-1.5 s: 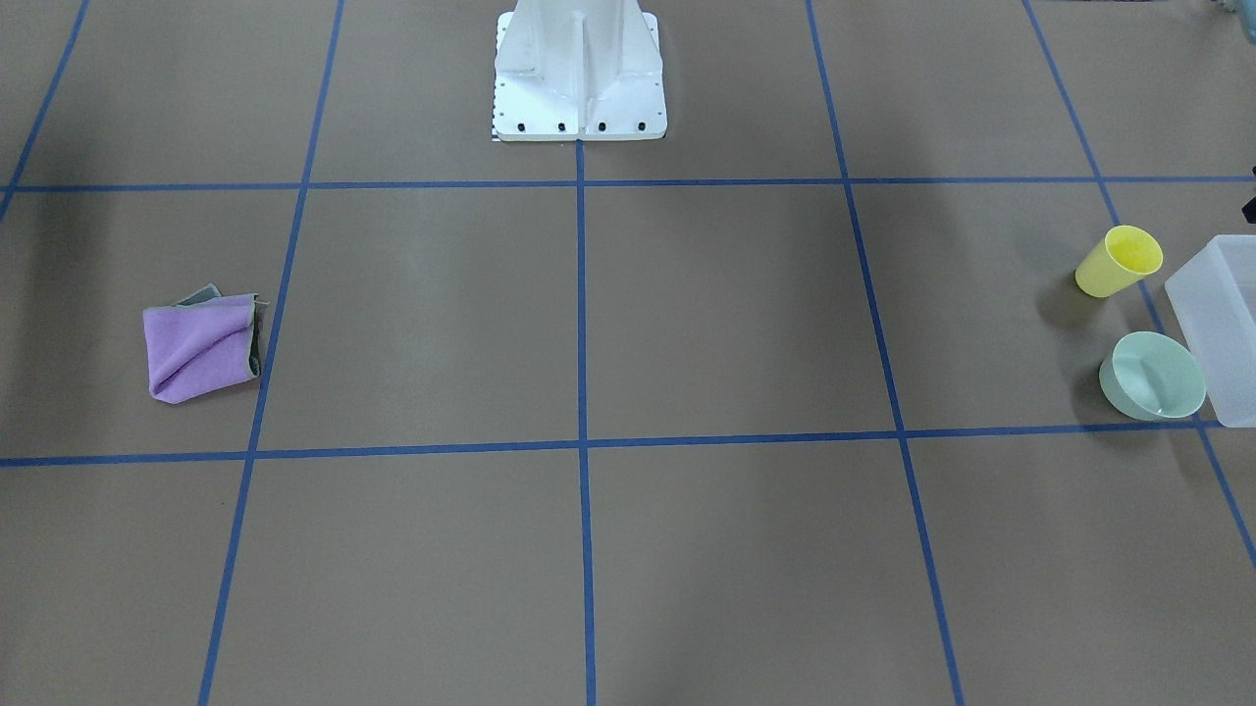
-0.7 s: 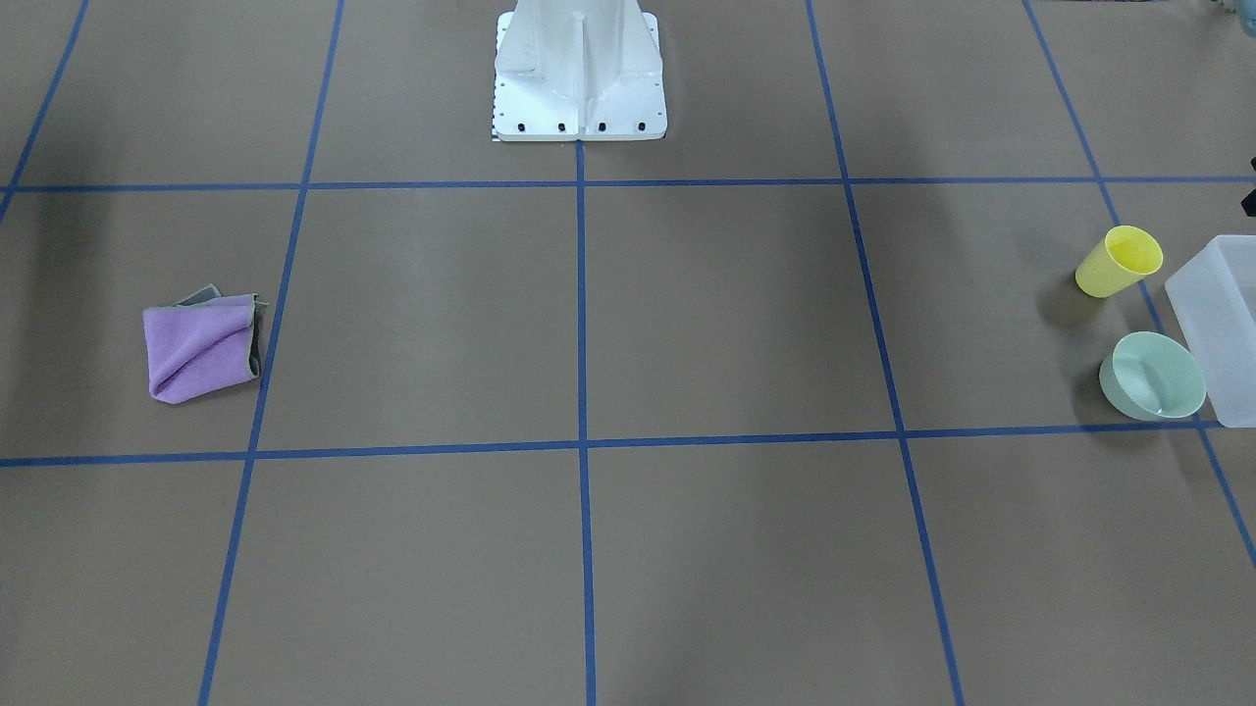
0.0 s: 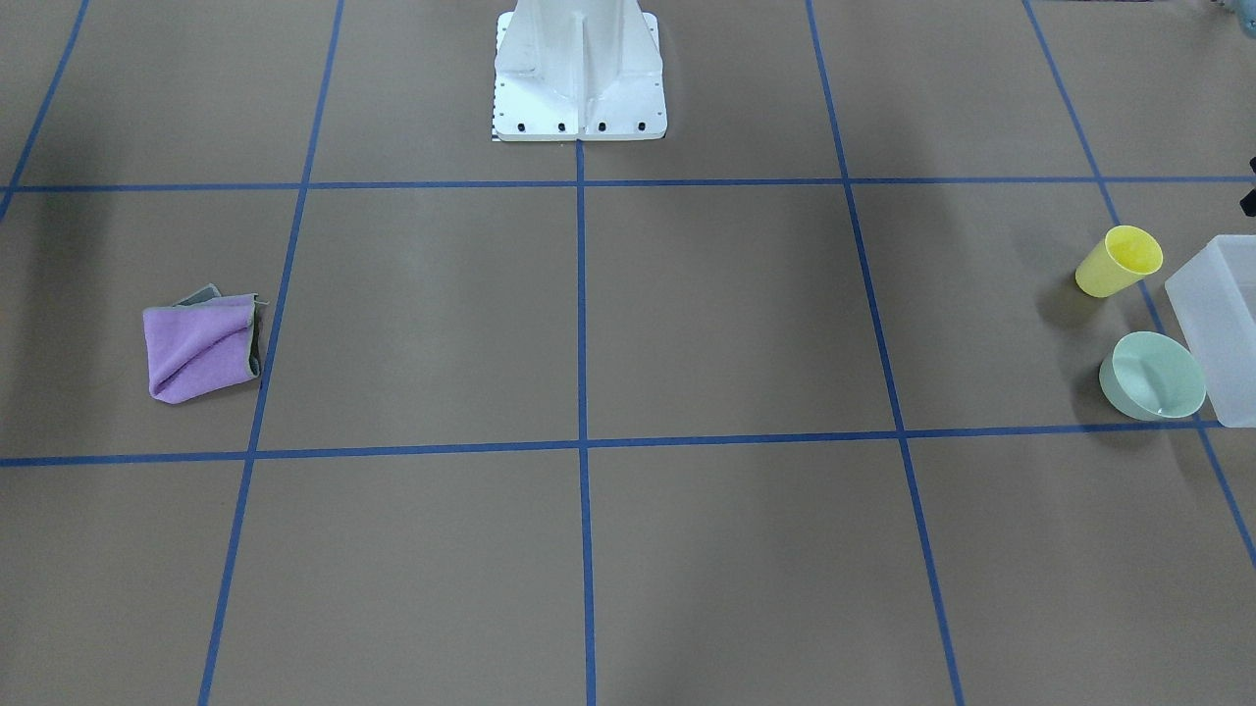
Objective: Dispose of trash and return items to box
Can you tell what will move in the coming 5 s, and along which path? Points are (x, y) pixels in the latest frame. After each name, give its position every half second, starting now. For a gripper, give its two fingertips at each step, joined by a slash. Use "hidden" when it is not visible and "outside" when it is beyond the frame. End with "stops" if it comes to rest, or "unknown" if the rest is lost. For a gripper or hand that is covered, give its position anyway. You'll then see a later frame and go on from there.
robot's right gripper: outside outside (106, 323)/(29, 332) (195, 346)/(124, 351) (213, 364)/(146, 368) (208, 368)/(170, 369) (197, 363)/(192, 363) (111, 350)/(106, 350) outside outside outside

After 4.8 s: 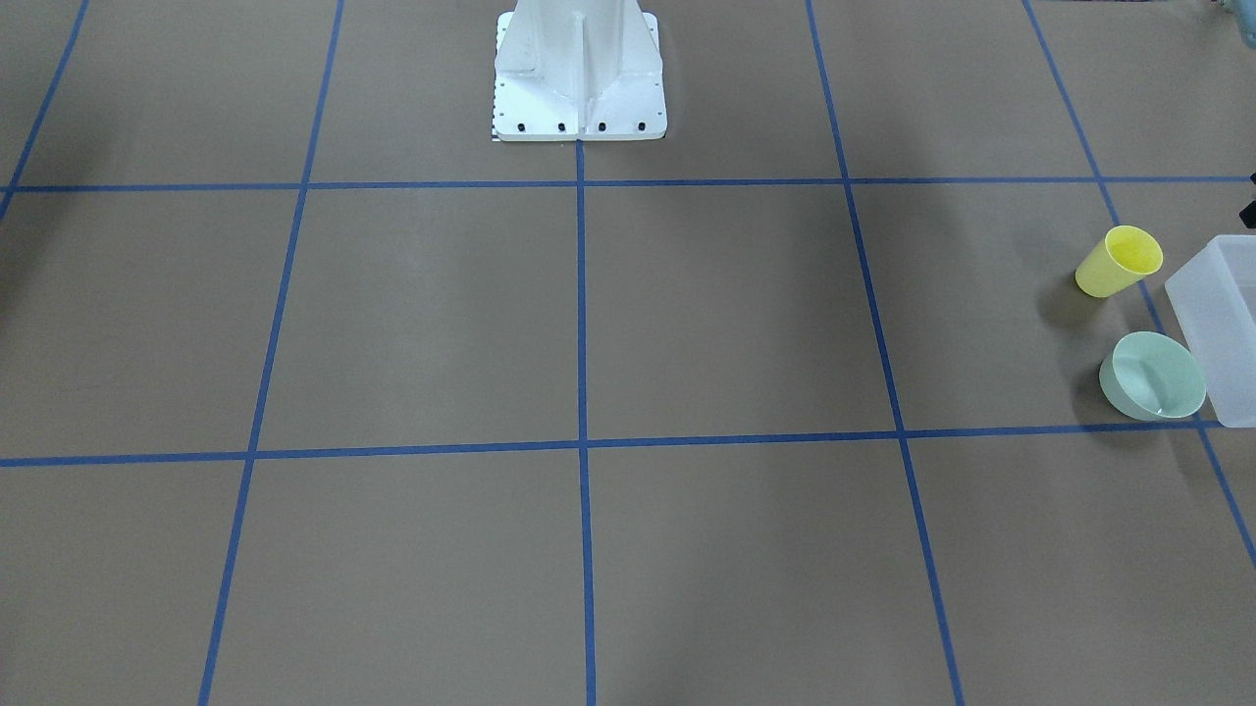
robot's left gripper: outside/(1251, 225) outside/(1251, 223) outside/(1253, 226) outside outside/(1235, 262) (1211, 266)/(1145, 268) (1164, 262)/(1103, 268) (1141, 265)/(1083, 272) (1114, 267)/(1069, 274) (1084, 271)/(1076, 272) (1113, 252)/(1111, 252)

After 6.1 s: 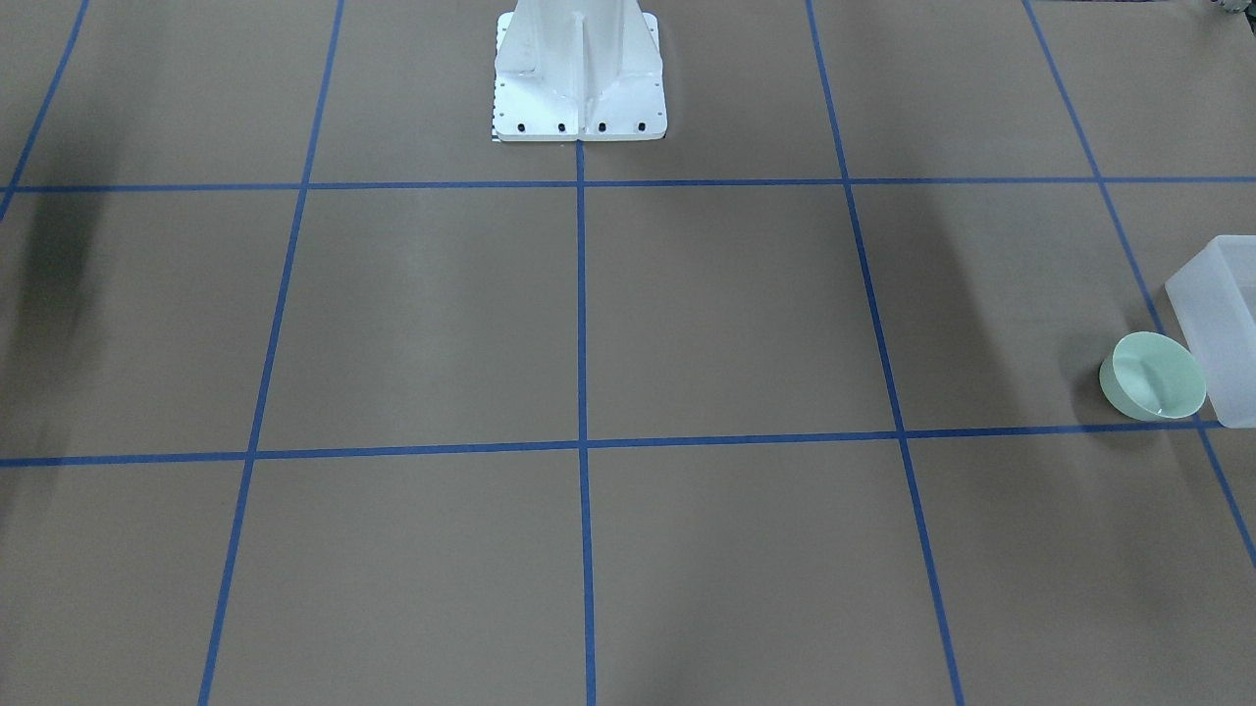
robot's left gripper: outside outside outside outside outside/(1252, 329) (1155, 354)/(1114, 359) (1133, 377)/(1096, 383) (1102, 382)/(1098, 383) (1108, 346)/(1105, 346) outside outside
robot's right gripper: outside (34, 343)/outside (39, 339)/outside (40, 337)/outside stops

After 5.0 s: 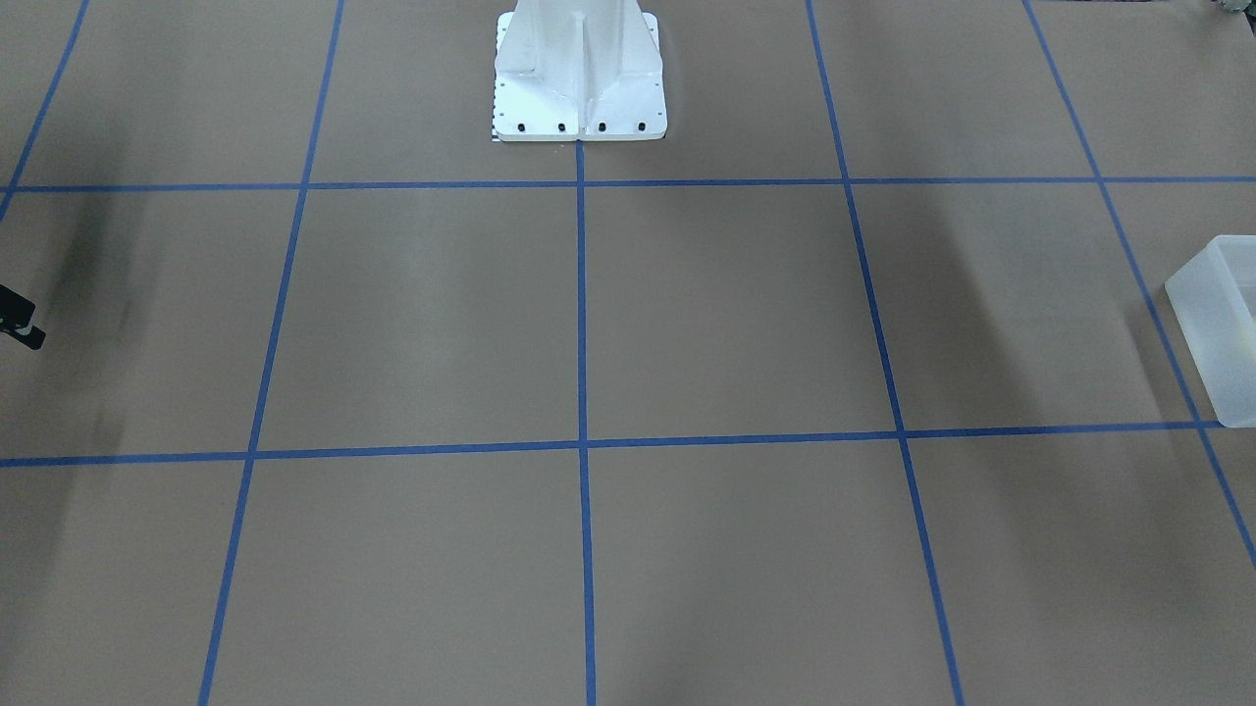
robot's left gripper: outside outside outside outside outside outside/(1228, 287) outside/(1215, 267) outside/(1218, 256) outside/(1216, 250) stops
robot's right gripper: (49, 336)/outside (50, 335)/outside (49, 334)/outside (49, 333)/outside (13, 292)/outside outside outside outside stops

